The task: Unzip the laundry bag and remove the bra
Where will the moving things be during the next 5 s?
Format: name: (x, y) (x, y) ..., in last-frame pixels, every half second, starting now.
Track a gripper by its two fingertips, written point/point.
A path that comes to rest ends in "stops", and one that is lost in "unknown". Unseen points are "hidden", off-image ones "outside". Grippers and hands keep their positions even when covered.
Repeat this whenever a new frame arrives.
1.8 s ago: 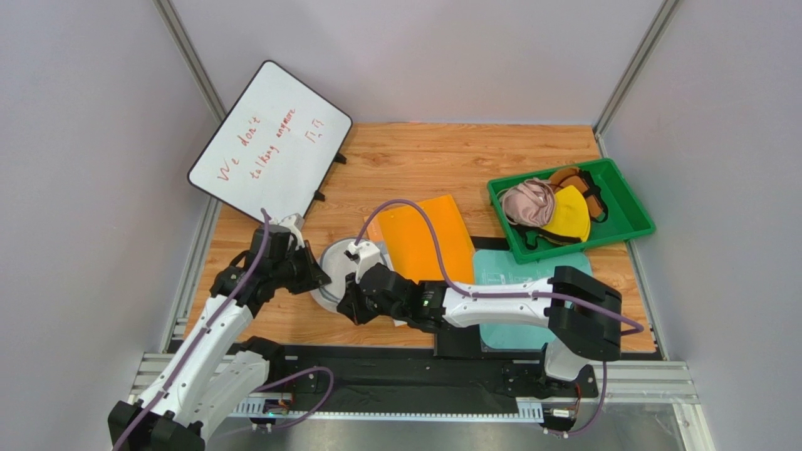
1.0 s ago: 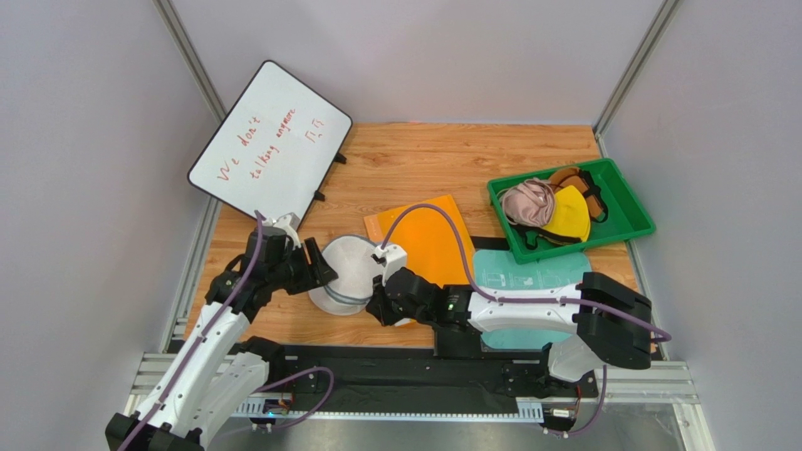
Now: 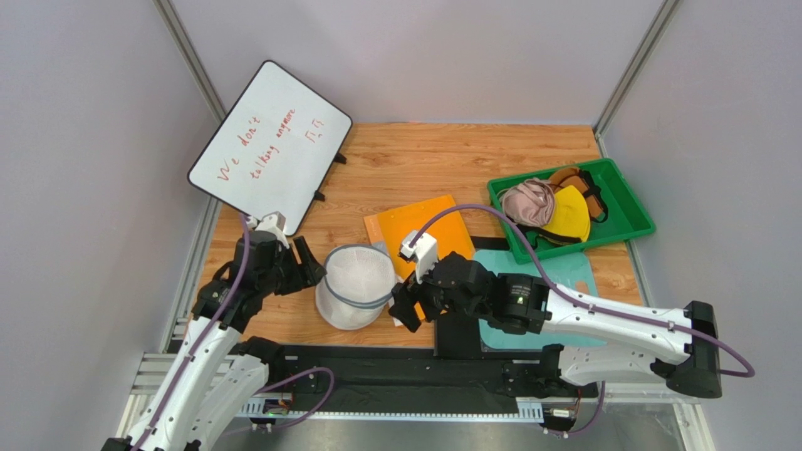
white mesh laundry bag: (355, 287) (353, 288) (353, 287) (354, 287) (355, 286) (356, 285) (358, 285) (366, 287) (380, 293) stops
robot's left gripper: (302, 277)/(325, 270) (293, 272)/(317, 266) (291, 271)/(315, 265) (291, 271)/(314, 265) (303, 270)/(324, 265) (316, 275)/(334, 269) (328, 274)/(336, 271) (334, 273)/(334, 273) (332, 275)/(332, 275) stops
robot's right gripper: (390, 311)/(411, 287) (333, 312)/(345, 287) (331, 304)/(339, 289) (337, 287)/(337, 287) (350, 266)/(350, 266) (363, 266)/(363, 266) (377, 264)/(377, 264) (424, 253)/(425, 253) (456, 260)/(489, 257) (381, 288)/(405, 279) (365, 300)/(388, 294)

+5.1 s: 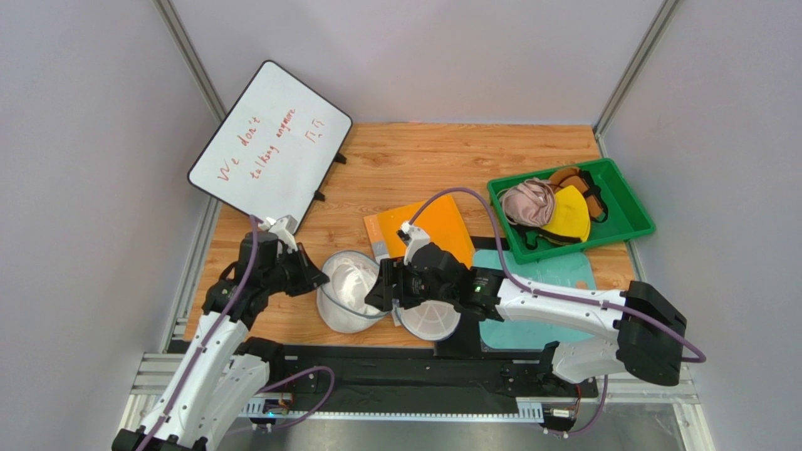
white bra: (355, 288) (355, 288) (352, 288) (350, 284) (355, 276) (368, 259) (466, 247) (527, 210) (572, 193) (566, 189) (559, 202)
robot's right gripper: (366, 300)/(388, 295) (369, 304)/(387, 300) (365, 298)/(369, 297) (361, 283)/(361, 283) (364, 263)/(364, 263) (399, 235)/(399, 235) (480, 203)/(480, 203) (560, 160)/(560, 160) (601, 147)/(601, 147) (600, 141)/(600, 141) (601, 167)/(601, 167)

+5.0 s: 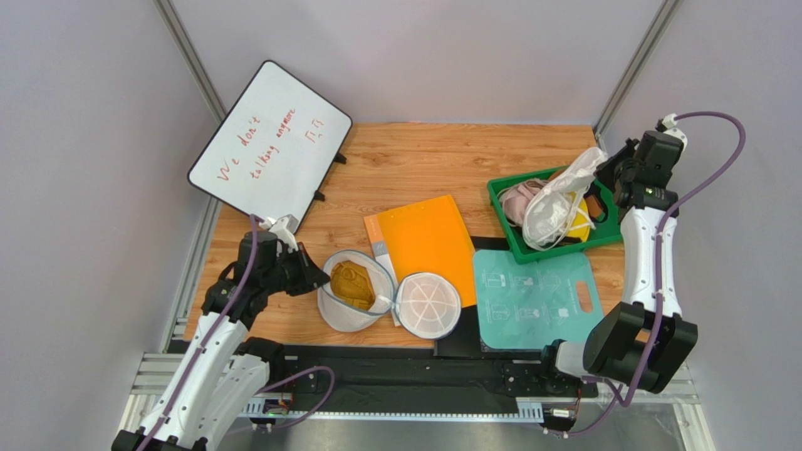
robot's right gripper: (603, 168)/(603, 168) (610, 186)/(610, 186) (603, 182)/(629, 209) (574, 160)/(601, 183) (415, 200)/(444, 202) (342, 265)/(367, 255) (339, 287)/(361, 279) (345, 296)/(365, 287) (355, 288)/(355, 288) (346, 273)/(346, 273) (350, 304)/(350, 304)

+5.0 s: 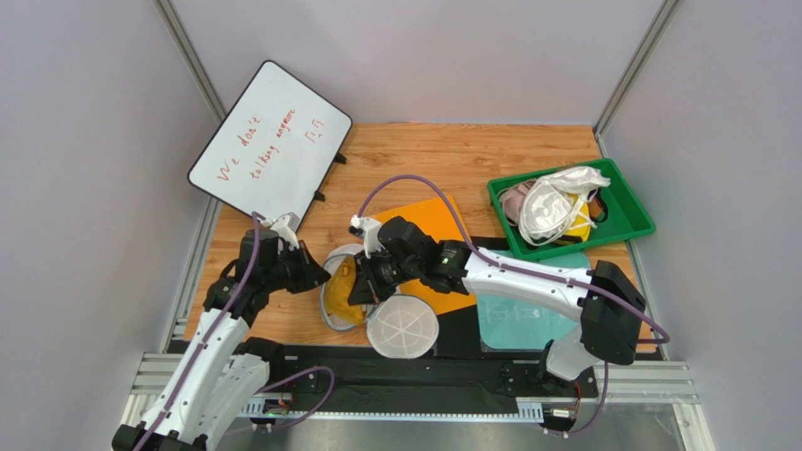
mustard yellow bra: (346, 292) (340, 306) (352, 278) (378, 241) (520, 147) (613, 169) (614, 182) (608, 196) stops
robot's right gripper: (351, 301)/(351, 301) (348, 314)/(348, 314) (361, 289)/(361, 289) (384, 242)/(384, 242) (520, 148)/(520, 148) (610, 137)/(610, 137) (621, 147)/(621, 147) (604, 180)/(604, 180) (593, 179)/(612, 201) (591, 155)/(618, 180) (466, 173)/(499, 178)

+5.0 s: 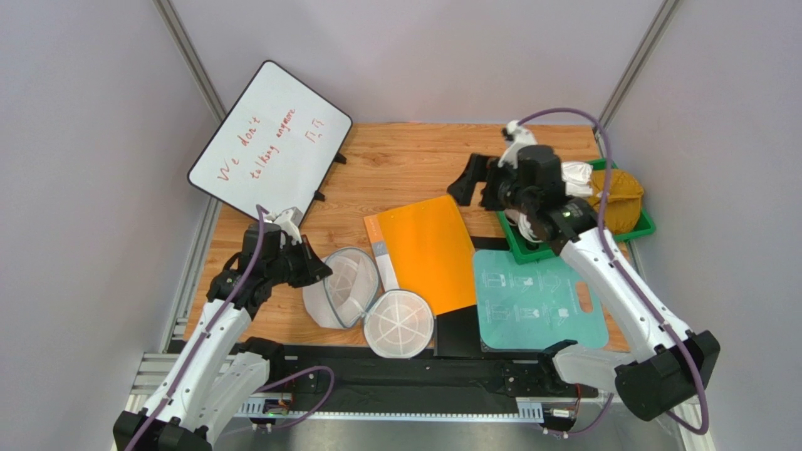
white mesh laundry bag: (366, 303) (366, 303) (366, 302) (365, 299) (374, 290) (358, 279) (348, 273) (338, 261) (332, 251) stops
robot's left gripper: (331, 270)/(331, 270) (329, 270)/(329, 270) (329, 270)/(329, 270) (326, 270)/(326, 270) (330, 282)/(330, 282) (332, 283)/(332, 283) (338, 282)/(338, 282) (322, 270)/(344, 267) (330, 271)/(350, 270) (350, 272)/(362, 273) (354, 268)/(354, 268)
robot's right gripper: (450, 189)/(482, 191) (424, 293)/(446, 288) (420, 310)/(435, 307) (427, 307)/(427, 307) (434, 272)/(434, 272) (394, 257)/(394, 257) (354, 237)/(354, 237) stops

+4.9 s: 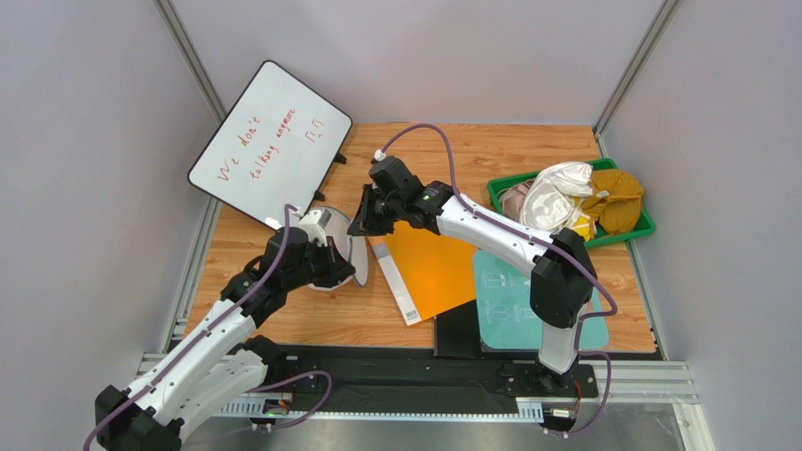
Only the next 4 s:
robot's left gripper: (354, 268)/(354, 268) (352, 249)/(352, 249) (365, 241)/(365, 241) (345, 234)/(345, 234) (328, 242)/(328, 242) (308, 251)/(310, 250) (282, 256)/(311, 242) (270, 244)/(304, 237) (276, 247)/(310, 247)
robot's right gripper: (351, 232)/(351, 232) (351, 231)/(380, 235) (405, 242)/(434, 243) (411, 250)/(440, 249) (412, 255)/(441, 253) (416, 256)/(444, 254) (422, 257)/(450, 254) (442, 252)/(475, 248) (474, 247)/(510, 247)

